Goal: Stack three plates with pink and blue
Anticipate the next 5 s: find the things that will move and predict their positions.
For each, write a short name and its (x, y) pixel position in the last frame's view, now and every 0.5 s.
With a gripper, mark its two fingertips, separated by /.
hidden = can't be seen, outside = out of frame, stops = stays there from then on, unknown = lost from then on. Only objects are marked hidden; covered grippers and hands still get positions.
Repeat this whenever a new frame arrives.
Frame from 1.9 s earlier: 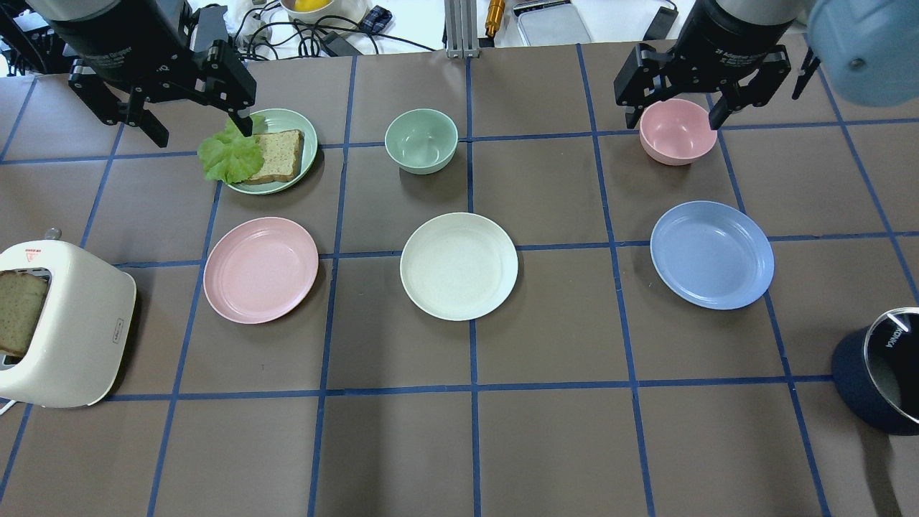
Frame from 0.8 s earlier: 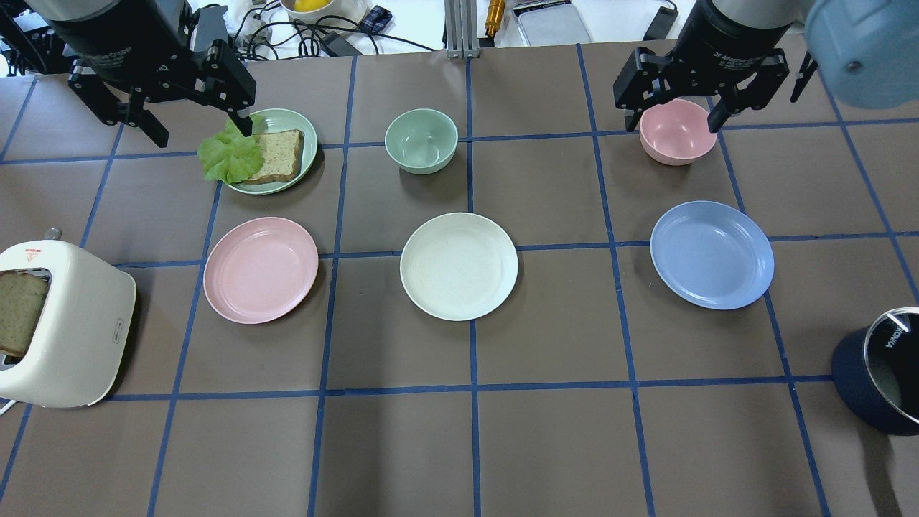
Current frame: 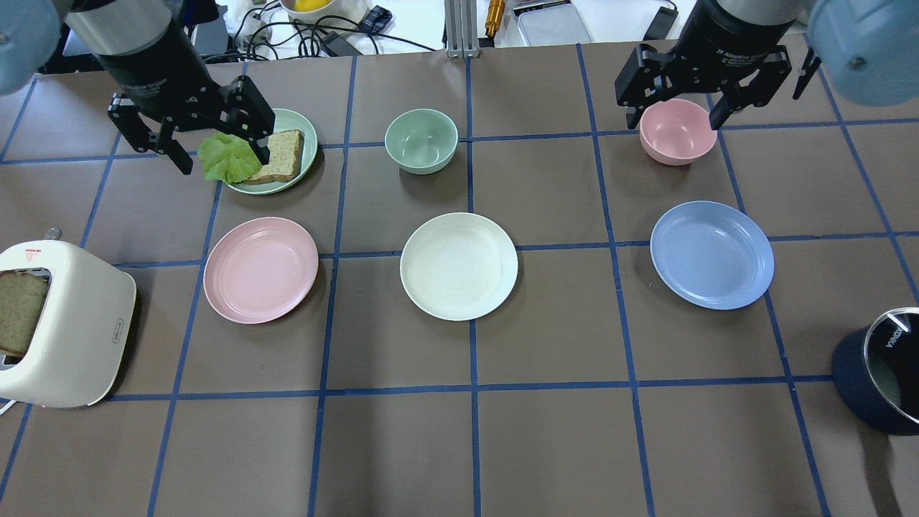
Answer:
pink plate: (261, 270) (261, 270) (261, 270) (261, 270) (258, 269) (274, 246) (334, 240) (410, 251) (448, 259) (453, 262) (457, 264)
robot's left gripper: (192, 168)/(263, 159) (249, 231)/(307, 225) (283, 261)/(333, 261) (296, 271)/(341, 275) (312, 272)/(320, 273) (327, 246)/(330, 246) (386, 229)/(389, 229) (467, 234)/(469, 234) (506, 242)/(509, 242) (498, 248)/(520, 249) (460, 220)/(516, 222)
robot's right gripper: (633, 122)/(709, 125) (635, 123)/(710, 125) (635, 125)/(710, 127) (634, 125)/(709, 127) (634, 126)/(709, 128) (635, 125)/(710, 127) (665, 119)/(740, 124) (780, 159)/(848, 166) (811, 194)/(868, 194) (769, 225)/(821, 225) (752, 237)/(802, 237)

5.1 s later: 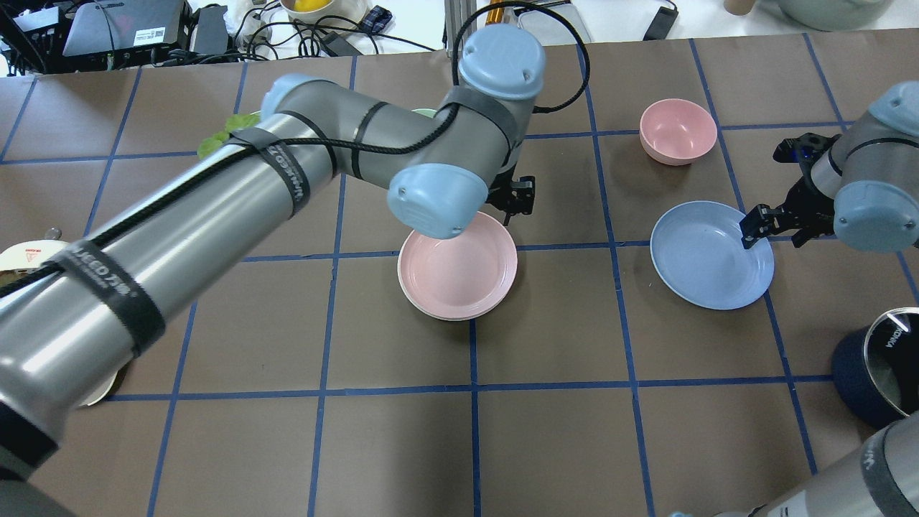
blue plate: (712, 254) (712, 254) (712, 253) (691, 241) (637, 215) (544, 212) (485, 228) (468, 244) (458, 258) stops
robot's left gripper: (445, 215)/(503, 219) (362, 198)/(428, 206) (266, 194)/(340, 200) (222, 205)/(298, 207) (218, 207)/(294, 204) (211, 213)/(289, 208) stops
robot's right gripper: (750, 241)/(798, 241) (750, 250)/(782, 250) (761, 249)/(771, 249) (752, 228)/(755, 227) (705, 202)/(708, 202) (599, 206)/(602, 206) (534, 226)/(537, 227) (526, 231)/(530, 232) (522, 217)/(553, 225) (583, 144)/(640, 150) (628, 98)/(698, 97)

